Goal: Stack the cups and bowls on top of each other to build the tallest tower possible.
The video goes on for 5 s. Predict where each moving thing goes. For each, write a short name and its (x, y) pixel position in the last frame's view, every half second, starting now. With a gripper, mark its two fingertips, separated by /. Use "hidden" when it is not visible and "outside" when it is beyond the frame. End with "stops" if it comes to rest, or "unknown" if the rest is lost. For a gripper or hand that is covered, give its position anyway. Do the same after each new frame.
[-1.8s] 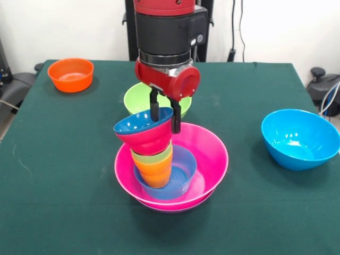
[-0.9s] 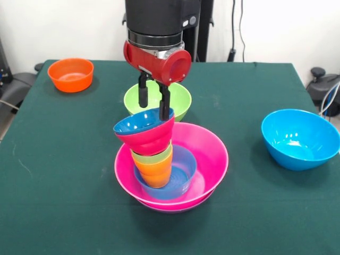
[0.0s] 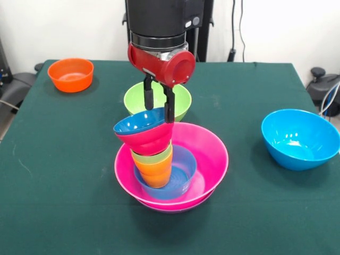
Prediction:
gripper: (166, 121)/(151, 110) (173, 125)/(158, 115) (185, 133)/(169, 124) (192, 140)/(176, 131) (192, 150)/(176, 140) (185, 144)/(170, 135) (181, 116)/(166, 108) (182, 101)/(165, 94) (178, 104)/(162, 96) (158, 109)/(144, 100) (146, 114)/(134, 105)

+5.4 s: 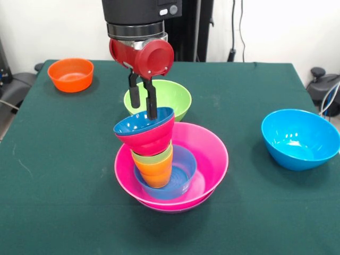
gripper: (151, 118)/(138, 109) (159, 118)/(145, 109) (157, 120)/(144, 111) (154, 125)/(140, 117) (156, 126)/(142, 117) (167, 130)/(152, 122) (168, 133)/(163, 130) (169, 131)/(169, 131) (169, 130)/(169, 130) (168, 123)/(168, 123) (153, 115)/(153, 115)

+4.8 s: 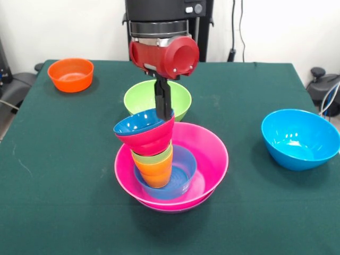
gripper: (158, 116)/(158, 116) (140, 115)/(140, 115) (138, 117)/(138, 117) (142, 119)/(142, 119) (157, 129)/(157, 129) (168, 139)/(168, 139) (169, 144)/(169, 144) (170, 117)/(170, 117) (170, 59)/(170, 59) (155, 23)/(155, 23) (142, 17)/(142, 17)

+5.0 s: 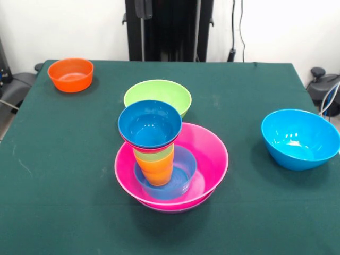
gripper: (144, 17)/(144, 17) (136, 16)/(136, 16) (144, 6)/(144, 6) outside outside outside (155, 13)/(155, 13) (170, 19)/(159, 16) (174, 28)/(163, 24) (192, 55)/(181, 51) (236, 64)/(225, 60)

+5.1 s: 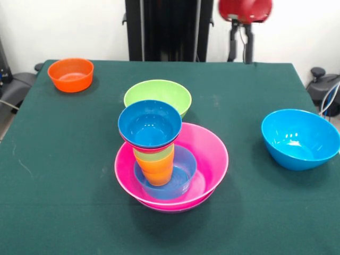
gripper: (254, 62)/(242, 58) (259, 62)/(248, 58) (211, 77)/(205, 71) (190, 89)/(185, 82) (193, 95)/(189, 88) (202, 95)/(196, 89) (189, 88)/(181, 83) (185, 84)/(176, 79) (202, 87)/(191, 82) (212, 95)/(201, 89) (198, 101)/(187, 95)

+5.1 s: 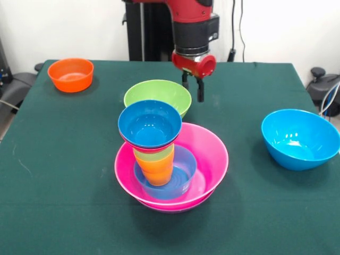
light green bowl: (158, 104) (155, 104) (155, 104) (153, 104) (146, 106) (141, 107) (141, 107) (139, 109) (134, 111) (135, 108) (143, 100)
gripper: (198, 101)/(187, 95) (186, 105)/(175, 100) (189, 105)/(178, 101) (189, 104)/(177, 100) (185, 101)/(172, 97) (181, 97)/(168, 93) (184, 97)/(171, 93) (185, 98)/(172, 94) (167, 90)/(154, 85) (144, 72)/(133, 67) (144, 65)/(132, 61)

